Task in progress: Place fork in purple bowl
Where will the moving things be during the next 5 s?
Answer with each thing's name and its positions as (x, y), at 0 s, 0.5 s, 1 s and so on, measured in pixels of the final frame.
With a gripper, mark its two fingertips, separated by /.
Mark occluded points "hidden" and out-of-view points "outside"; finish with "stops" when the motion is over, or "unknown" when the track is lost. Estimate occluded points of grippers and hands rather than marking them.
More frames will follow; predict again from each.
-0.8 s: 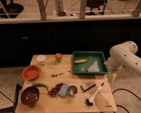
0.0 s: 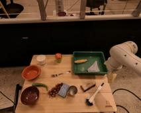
robot's right gripper: (110, 82)/(106, 65) (110, 82)/(106, 65) (107, 81)/(103, 65) (102, 80)/(98, 64) (94, 78)/(91, 62) (89, 77)/(86, 61) (83, 76)/(81, 61) (78, 76)/(76, 62) (73, 76)/(72, 62) (71, 77)/(69, 63) (69, 77)/(68, 64)

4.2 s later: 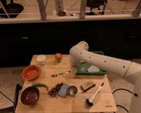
robot's right gripper: (72, 76)/(71, 63) (70, 77)/(69, 64) (69, 77)/(67, 64) (67, 78)/(66, 65) (67, 78)/(65, 66) (67, 79)/(65, 67) (67, 80)/(64, 68) (67, 80)/(64, 69) (67, 81)/(64, 70) (67, 80)/(65, 71) (66, 76)/(66, 74)

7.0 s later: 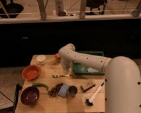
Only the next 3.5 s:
robot's right gripper: (68, 79)/(62, 68) (67, 79)/(62, 69) (67, 80)/(61, 70) (66, 80)/(61, 69) (65, 80)/(60, 70) (64, 80)/(59, 71) (61, 78)/(60, 75) (60, 77)/(60, 76)

